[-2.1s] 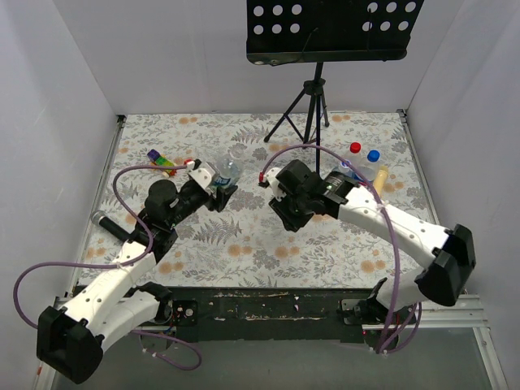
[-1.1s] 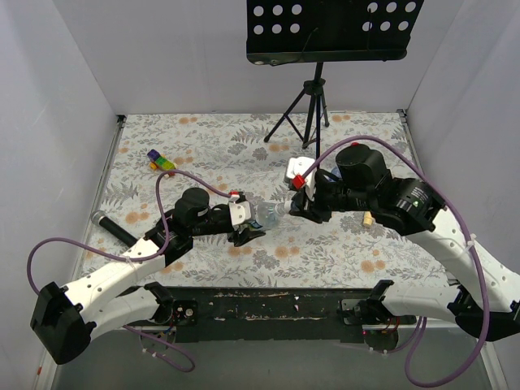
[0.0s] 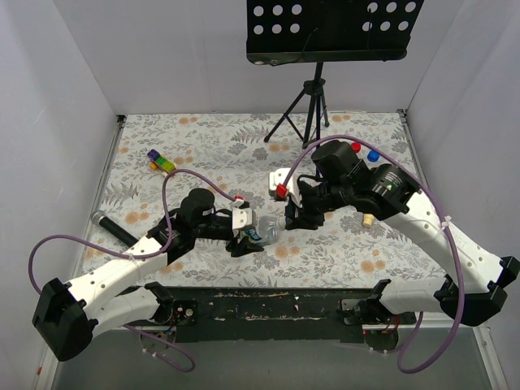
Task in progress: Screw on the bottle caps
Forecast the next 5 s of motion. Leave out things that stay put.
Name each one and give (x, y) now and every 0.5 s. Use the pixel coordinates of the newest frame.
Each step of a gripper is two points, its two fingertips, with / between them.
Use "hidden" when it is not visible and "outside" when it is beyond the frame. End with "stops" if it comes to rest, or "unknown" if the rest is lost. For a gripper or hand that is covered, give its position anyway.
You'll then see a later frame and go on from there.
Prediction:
clear plastic water bottle: (263, 229) (263, 228) (261, 222) (258, 216) (262, 212) (269, 208) (273, 222) (270, 221) (267, 215) (265, 208) (263, 202)
blue and white bottle cap: (286, 221) hidden hidden (276, 209) (278, 202) (287, 197) (292, 212) (290, 210) (284, 204) (279, 198) (276, 193)
robot's left gripper: (264, 229)/(264, 249) (260, 228)/(264, 246) (258, 222)/(265, 240) (248, 209)/(259, 224) (254, 205)/(266, 221) (268, 207)/(274, 226) (276, 225)/(276, 244) (276, 226)/(276, 245) (266, 210)/(273, 229) (244, 199)/(256, 213) (254, 197)/(267, 212)
robot's right gripper: (284, 226)/(284, 217) (281, 222)/(283, 215) (280, 214)/(284, 211) (278, 205)/(283, 204) (276, 187)/(291, 181) (294, 203)/(301, 180) (296, 218)/(295, 193) (290, 220)/(288, 205) (281, 203)/(283, 197) (273, 198)/(278, 195) (275, 190)/(289, 174)

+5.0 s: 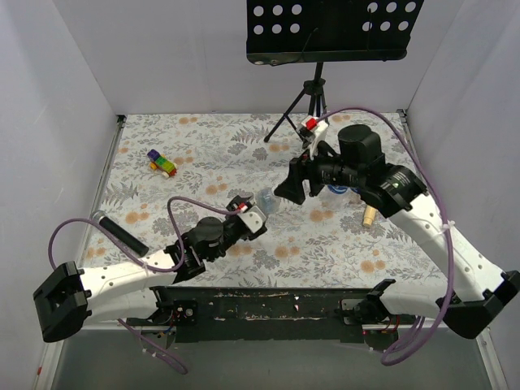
clear plastic water bottle: (263, 202) (267, 205) (267, 212) (291, 201) (318, 188) (331, 202) stops
blue and white bottle cap: (276, 193) (281, 189) (283, 194) hidden hidden hidden hidden hidden (340, 185) stops
robot's left gripper: (254, 197)/(267, 212) (271, 211)/(279, 228) (273, 212)/(280, 230) (267, 202)/(282, 231) (238, 177)/(263, 194) (188, 161)/(218, 162) (182, 159)/(213, 159) (163, 157)/(197, 156) (99, 190)/(133, 185) (121, 198)/(154, 191) (126, 200)/(158, 193)
robot's right gripper: (275, 190)/(289, 175) (280, 199)/(287, 177) (278, 203)/(280, 190) (280, 199)/(282, 190) (315, 174)/(323, 169) (330, 187)/(338, 184) (331, 187)/(342, 182) (336, 183)/(361, 175) (381, 194)/(413, 196) (384, 207)/(414, 211) (384, 207)/(414, 212)

